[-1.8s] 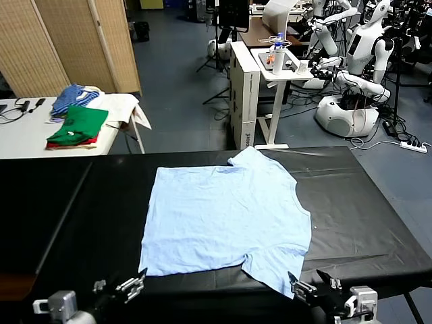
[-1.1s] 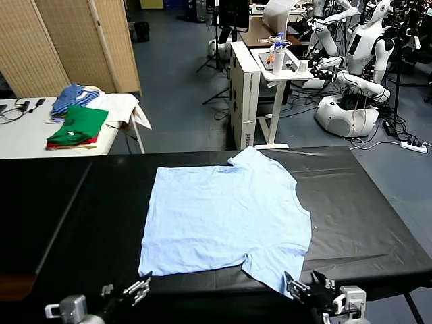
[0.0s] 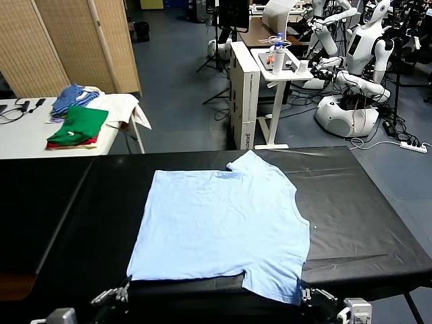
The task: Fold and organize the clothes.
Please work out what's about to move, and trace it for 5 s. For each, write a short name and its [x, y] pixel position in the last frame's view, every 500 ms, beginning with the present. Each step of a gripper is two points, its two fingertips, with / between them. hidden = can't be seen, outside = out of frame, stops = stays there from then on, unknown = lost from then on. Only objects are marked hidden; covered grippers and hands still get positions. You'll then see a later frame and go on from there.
light blue T-shirt: [225, 223] [223, 214] [221, 204] [222, 203] [223, 203] [223, 203] [223, 203] [223, 203] [218, 215] [216, 222] [215, 226]
robot's left gripper: [129, 269]/[132, 268] [134, 233]/[136, 232] [142, 223]/[145, 223] [141, 221]/[145, 221] [127, 233]/[154, 232] [132, 248]/[159, 246] [146, 245]/[163, 244] [148, 246]/[150, 246] [135, 262]/[137, 262] [118, 272]/[136, 273] [103, 253]/[135, 253]
robot's right gripper: [288, 240]/[286, 241] [289, 208]/[286, 208] [282, 204]/[280, 205] [291, 210]/[270, 214] [306, 230]/[281, 235] [305, 235]/[279, 240] [295, 234]/[288, 236] [298, 241]/[295, 242] [301, 253]/[299, 254] [315, 245]/[288, 253] [321, 201]/[293, 207]

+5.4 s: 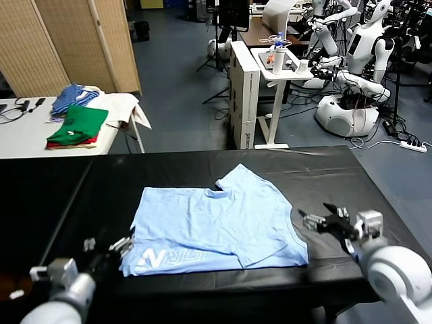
light blue T-shirt: [215, 226] [215, 226] [215, 226] [215, 226] [215, 226] [214, 226] [214, 225] [213, 224] [213, 234] stops
robot's left gripper: [113, 215]/[141, 213] [129, 191]/[152, 190] [136, 188]/[158, 186] [138, 188]/[160, 186] [148, 190]/[154, 190] [147, 184]/[149, 184] [136, 188]/[138, 187] [137, 200]/[140, 200] [138, 223]/[141, 223] [135, 229]/[137, 229] [113, 233]/[141, 231]
robot's right gripper: [306, 180]/[281, 184] [280, 169]/[258, 175] [269, 168]/[248, 175] [265, 170]/[246, 176] [256, 170]/[253, 171] [260, 162]/[259, 163] [273, 165]/[271, 165] [284, 195]/[282, 196] [285, 218]/[283, 219] [281, 221]/[278, 223] [297, 197]/[273, 203]

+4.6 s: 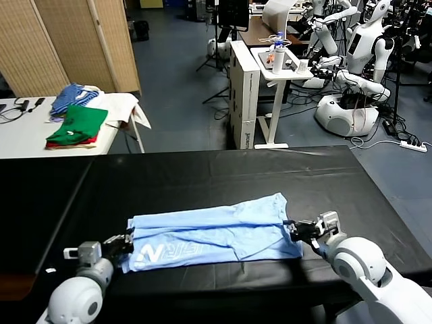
light blue T-shirt: [213, 235] [212, 236] [212, 236] [212, 236] [214, 233] [215, 230] [215, 229] [215, 229] [217, 229] [211, 229] [177, 228]
robot's left gripper: [133, 231]/[137, 231] [113, 229]/[141, 226] [120, 218]/[145, 214] [123, 221]/[144, 217] [140, 214]/[142, 213] [138, 207]/[143, 206] [121, 220]/[146, 217] [127, 232]/[152, 226] [141, 234]/[151, 231] [144, 231]/[147, 231] [104, 224]/[107, 225]
robot's right gripper: [283, 220]/[276, 222] [296, 193]/[272, 198] [293, 189]/[270, 192] [282, 194]/[270, 195] [282, 190]/[280, 190] [289, 190]/[272, 192] [298, 193]/[274, 197] [296, 193]/[272, 197] [294, 191]/[269, 195] [298, 190]/[273, 193] [297, 189]/[272, 192]

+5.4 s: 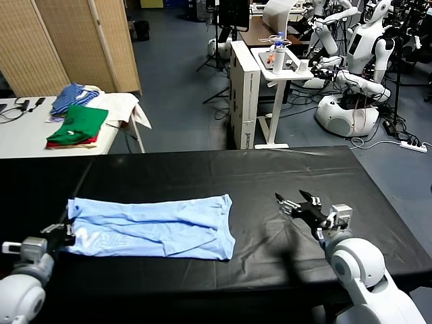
light blue T-shirt: [151, 228] [172, 228] [184, 228] [189, 228] stops
robot's left gripper: [75, 214]/[78, 214] [139, 215]/[142, 215] [193, 212]/[195, 212] [211, 213]/[213, 212] [211, 218]/[217, 217] [205, 217]/[225, 209] [158, 206]/[181, 201] [142, 213]/[167, 208] [142, 218]/[166, 212] [140, 217]/[165, 212] [145, 221]/[167, 215]
robot's right gripper: [298, 192]/[272, 195] [314, 199]/[288, 201] [316, 204]/[290, 205] [315, 206]/[289, 207] [309, 207]/[283, 209] [285, 210]/[261, 215] [249, 202]/[226, 213] [220, 202]/[199, 219] [231, 203]/[211, 221] [267, 206]/[245, 221] [275, 208]/[251, 219]

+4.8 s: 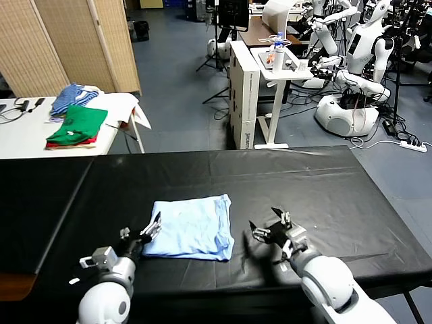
light blue T-shirt: [190, 228] [190, 228] [190, 228] [190, 228] [137, 223] [84, 217] [92, 220] [126, 227] [144, 232] [150, 234] [154, 235]
robot's left gripper: [140, 219]/[164, 213] [148, 222]/[169, 215] [149, 225]/[165, 216] [158, 220]/[160, 219] [122, 215]/[125, 215] [50, 191]/[54, 191] [103, 200]/[107, 199] [170, 219]/[172, 218] [186, 217]/[198, 215] [163, 215]/[188, 212] [148, 220]/[174, 215]
robot's right gripper: [271, 208]/[247, 219] [277, 210]/[252, 220] [275, 212]/[250, 222] [275, 212]/[250, 222] [275, 212]/[250, 222] [272, 213]/[248, 223] [279, 216]/[253, 226] [277, 218]/[252, 226] [253, 222]/[229, 228] [213, 228]/[190, 234] [194, 232]/[186, 234]

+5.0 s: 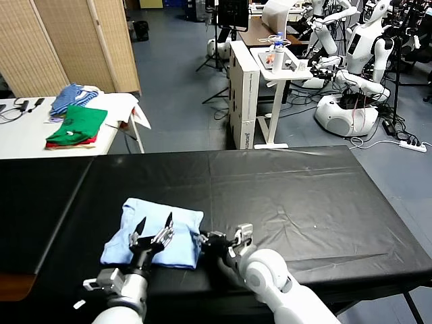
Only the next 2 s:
light blue T-shirt: [154, 235] [179, 229] [207, 223] stops
robot's left gripper: [148, 220]/[174, 215] [141, 223]/[168, 217] [136, 223]/[163, 218] [125, 230]/[154, 226] [116, 256]/[148, 253]
robot's right gripper: [194, 232]/[186, 234] [224, 218]/[222, 219] [255, 205]/[239, 213] [276, 197]/[253, 208] [313, 226]/[282, 234]

